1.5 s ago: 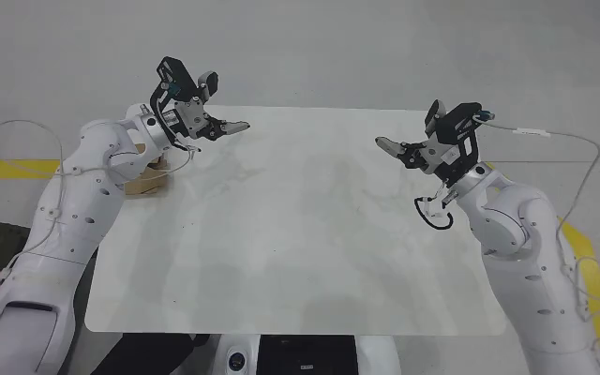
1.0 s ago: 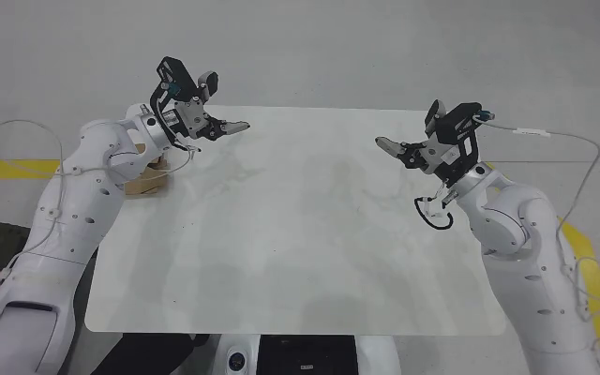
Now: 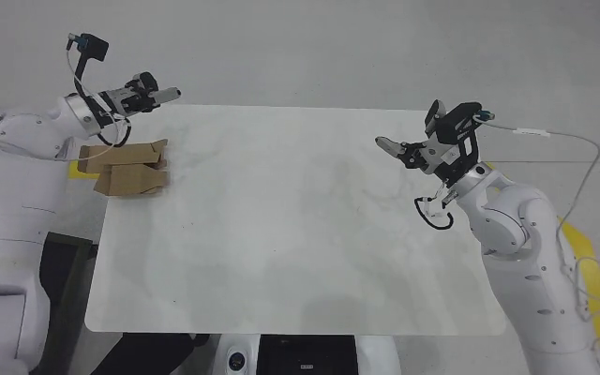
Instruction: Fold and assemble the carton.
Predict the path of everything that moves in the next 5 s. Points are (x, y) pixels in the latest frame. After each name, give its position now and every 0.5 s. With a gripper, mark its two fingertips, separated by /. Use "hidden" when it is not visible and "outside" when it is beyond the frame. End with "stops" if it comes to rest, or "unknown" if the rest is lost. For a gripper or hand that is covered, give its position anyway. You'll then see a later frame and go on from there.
brown cardboard carton: (128, 169) (128, 169) (128, 169) (128, 169) (128, 169) (129, 166) (133, 148) (156, 124) (206, 108) (252, 118) (280, 144)
robot's left gripper: (154, 84)/(177, 92) (112, 96)/(133, 93) (75, 109)/(98, 98) (49, 141)/(77, 118) (57, 165)/(88, 141) (70, 167)/(91, 146) (85, 145)/(85, 145) (97, 90)/(97, 90) (162, 66)/(162, 66) (220, 72)/(220, 72) (262, 109)/(263, 110)

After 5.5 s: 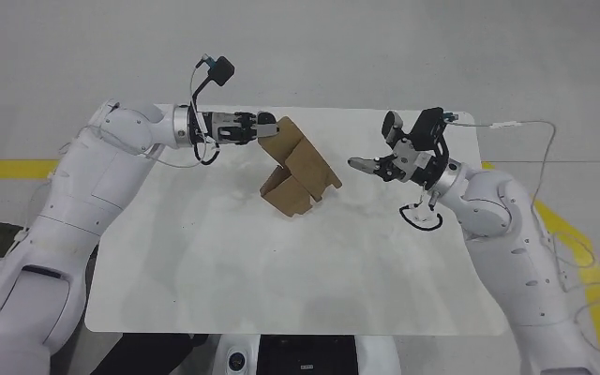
brown cardboard carton: (297, 169) (301, 182) (300, 187) (297, 190) (296, 190) (300, 162) (301, 141) (300, 124) (300, 106) (301, 101) (294, 104)
robot's left gripper: (279, 128)/(279, 128) (287, 144)/(287, 144) (287, 152)/(287, 152) (282, 152)/(282, 153) (278, 148)/(277, 149) (253, 98)/(248, 129) (247, 105)/(243, 134) (258, 120)/(254, 148) (262, 122)/(257, 141) (267, 127)/(267, 127) (261, 124)/(261, 124)
robot's right gripper: (349, 165)/(379, 119) (327, 183)/(339, 128) (306, 196)/(312, 141) (299, 194)/(299, 165) (297, 183)/(297, 182) (305, 156)/(305, 155) (317, 103)/(317, 103) (319, 95)/(319, 95) (317, 93)/(317, 92) (318, 91)/(318, 90) (332, 113)/(347, 91)

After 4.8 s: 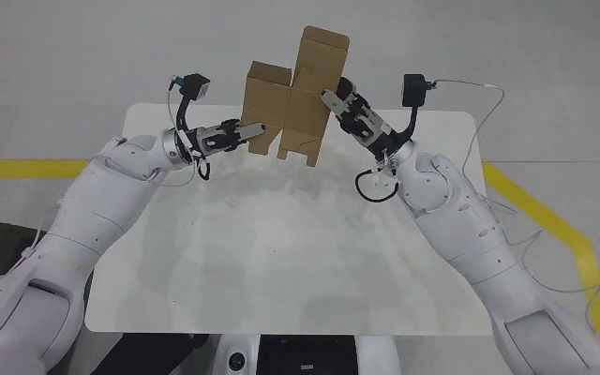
brown cardboard carton: (296, 98) (291, 113) (294, 157) (299, 182) (302, 202) (302, 199) (302, 185) (295, 160) (294, 147) (292, 149) (288, 152)
robot's left gripper: (264, 125)/(264, 125) (256, 132)/(256, 132) (259, 166)/(260, 166) (265, 193)/(265, 193) (268, 205)/(269, 205) (267, 203)/(267, 203) (257, 178)/(257, 181) (252, 155)/(242, 152) (249, 149)/(236, 145) (249, 144)/(235, 142) (250, 141)/(238, 135)
robot's right gripper: (324, 95)/(330, 85) (339, 149)/(356, 112) (347, 181)/(346, 152) (350, 188)/(344, 162) (339, 189)/(335, 172) (331, 186)/(331, 186) (339, 172)/(338, 172) (328, 152)/(328, 152) (328, 144)/(328, 144) (325, 146)/(325, 146) (321, 149)/(321, 149)

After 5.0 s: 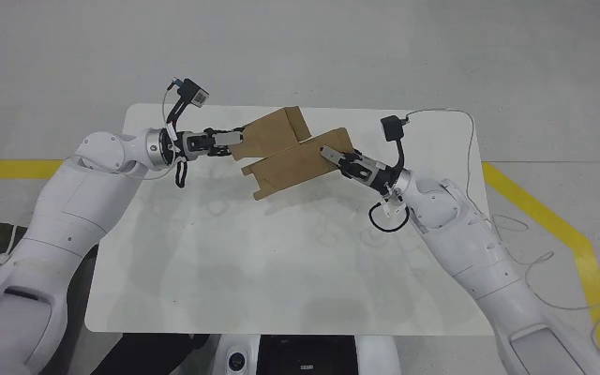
brown cardboard carton: (288, 152) (286, 152) (286, 152) (285, 149) (281, 150) (279, 160) (282, 170) (284, 179) stops
robot's left gripper: (250, 141)/(238, 135) (252, 142)/(248, 138) (254, 145)/(254, 144) (254, 144)/(254, 143) (256, 142)/(256, 142) (265, 159)/(265, 160) (269, 171)/(269, 171) (270, 178)/(270, 178) (270, 182)/(270, 182) stops
robot's right gripper: (321, 149)/(321, 149) (318, 148)/(319, 148) (319, 148)/(319, 148) (319, 149)/(319, 149) (348, 151)/(359, 126) (325, 188)/(316, 153) (310, 174)/(308, 159) (310, 171)/(308, 160) (305, 175)/(304, 165) (297, 181)/(296, 172) (296, 178)/(295, 173)

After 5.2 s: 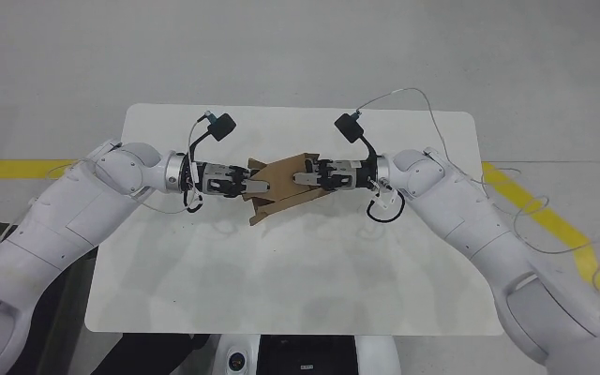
brown cardboard carton: (286, 183) (288, 181) (289, 175) (291, 164) (287, 157) (281, 159) (277, 161) (278, 170) (279, 178) (273, 187) (271, 188)
robot's left gripper: (270, 185)/(270, 186) (269, 186)/(269, 186) (266, 173)/(265, 186) (262, 161)/(253, 179) (265, 165)/(251, 181) (268, 164)/(257, 180) (267, 162)/(259, 179) (258, 149)/(246, 163) (254, 145)/(243, 157) (258, 148)/(247, 162) (259, 150)/(247, 164)
robot's right gripper: (294, 179)/(293, 174) (290, 178)/(290, 177) (295, 171)/(295, 171) (293, 162)/(293, 162) (288, 154)/(288, 154) (277, 159)/(277, 159) (271, 161)/(271, 161) (286, 149)/(286, 149) (278, 178)/(278, 178) (271, 188)/(271, 188) (270, 186)/(270, 186)

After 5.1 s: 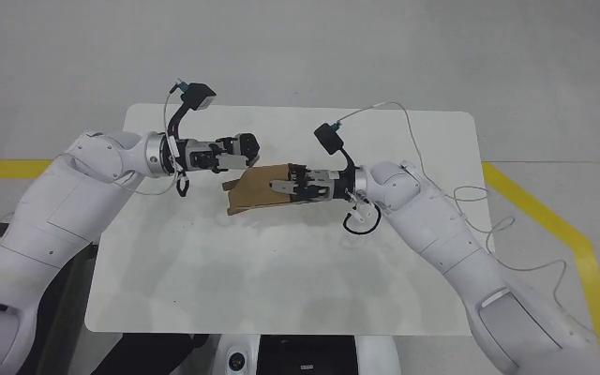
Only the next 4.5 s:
brown cardboard carton: (271, 187) (281, 163) (286, 141) (285, 127) (278, 121) (270, 120) (271, 113) (274, 112) (291, 131) (302, 154)
robot's left gripper: (257, 147)/(245, 162) (256, 144)/(244, 160) (256, 148)/(245, 165) (259, 152)/(247, 168) (261, 155)/(249, 172) (262, 157)/(250, 171) (260, 153)/(247, 166) (260, 153)/(247, 167) (245, 143)/(235, 155) (231, 142)/(233, 159)
robot's right gripper: (270, 185)/(270, 184) (282, 161)/(282, 161) (287, 141)/(287, 140) (285, 126)/(285, 126) (282, 120)/(282, 119) (270, 127)/(271, 127) (266, 132)/(266, 132) (270, 127)/(270, 127) (294, 132)/(294, 131) (306, 154)/(306, 154)

